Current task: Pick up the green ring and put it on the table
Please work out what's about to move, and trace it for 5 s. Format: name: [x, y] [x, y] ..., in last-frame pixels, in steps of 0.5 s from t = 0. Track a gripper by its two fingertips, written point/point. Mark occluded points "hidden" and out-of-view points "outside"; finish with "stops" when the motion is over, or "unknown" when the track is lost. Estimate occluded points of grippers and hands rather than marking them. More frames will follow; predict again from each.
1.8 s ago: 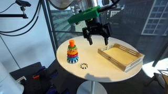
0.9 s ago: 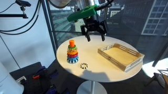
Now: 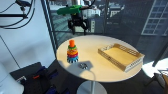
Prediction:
gripper: [85, 36]/[74, 35] [78, 37]/[68, 35] [73, 38]/[65, 35] [74, 37]/[67, 35] [74, 39]/[67, 36] [76, 43]/[69, 40] [77, 46]/[70, 43] [76, 46]/[69, 43] [76, 46]/[69, 44] [76, 48]/[69, 45] [75, 47]/[70, 45]

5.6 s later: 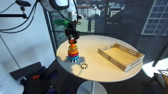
green ring: [72, 42] [75, 40] [77, 38] [79, 43] [81, 49] [83, 53] [85, 56] [86, 59] [89, 63] [90, 64] [90, 64]
gripper: [75, 44]/[70, 42] [76, 39]/[71, 37] [81, 38]/[76, 36] [82, 46]/[77, 43] [83, 53]/[78, 50] [86, 55]/[82, 52] [89, 59]/[84, 55] [89, 62]/[84, 58] [89, 63]/[84, 58] [90, 62]/[83, 57] [89, 57]/[82, 52]

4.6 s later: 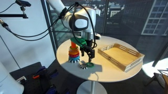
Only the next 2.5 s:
gripper: [89, 62]/[83, 57] [89, 55]/[82, 51] [88, 48]/[81, 44] [84, 41]/[77, 38] [77, 36]/[70, 33] [73, 33]/[67, 31]

